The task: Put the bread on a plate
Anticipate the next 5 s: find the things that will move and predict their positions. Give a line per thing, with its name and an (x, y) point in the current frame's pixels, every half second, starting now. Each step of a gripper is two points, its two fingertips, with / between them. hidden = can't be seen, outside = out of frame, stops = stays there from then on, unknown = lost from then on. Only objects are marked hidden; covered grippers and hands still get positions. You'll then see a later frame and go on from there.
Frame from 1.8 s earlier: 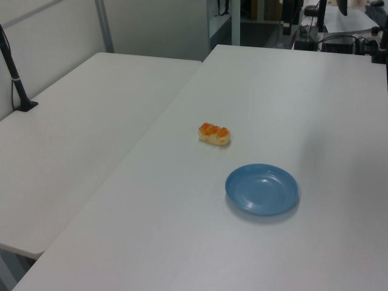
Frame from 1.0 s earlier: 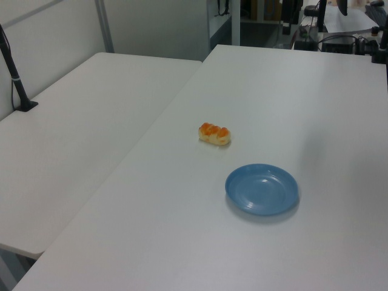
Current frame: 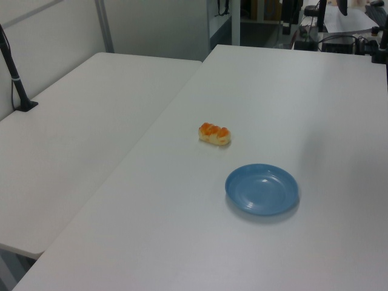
gripper: (294, 24)/(286, 34) (294, 24)/(286, 34) (288, 33)/(277, 43) (268, 57)/(256, 68) (250, 78)/(236, 90) (235, 104)/(221, 118) (229, 120)/(215, 135) (226, 129)/(212, 144) (226, 127)/(213, 142) (227, 127)/(213, 142) (228, 134)/(218, 145)

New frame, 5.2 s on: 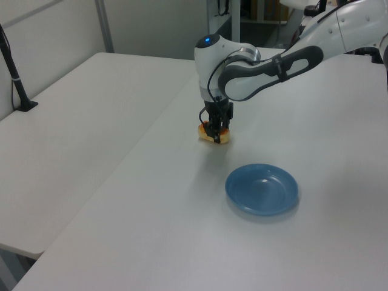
golden bread roll: (214, 133) (215, 113) (233, 108) (250, 144) (256, 160) (252, 168) (255, 185) (256, 189) stops
gripper: (226, 133)/(218, 142) (225, 114)/(219, 120) (245, 110)/(240, 118) (265, 149)/(261, 159) (270, 161)/(265, 172) (264, 168)/(258, 179) (267, 162)/(255, 183) (266, 116)/(250, 134) (291, 25)/(278, 37) (308, 8)/(297, 19) (301, 7)/(289, 17)

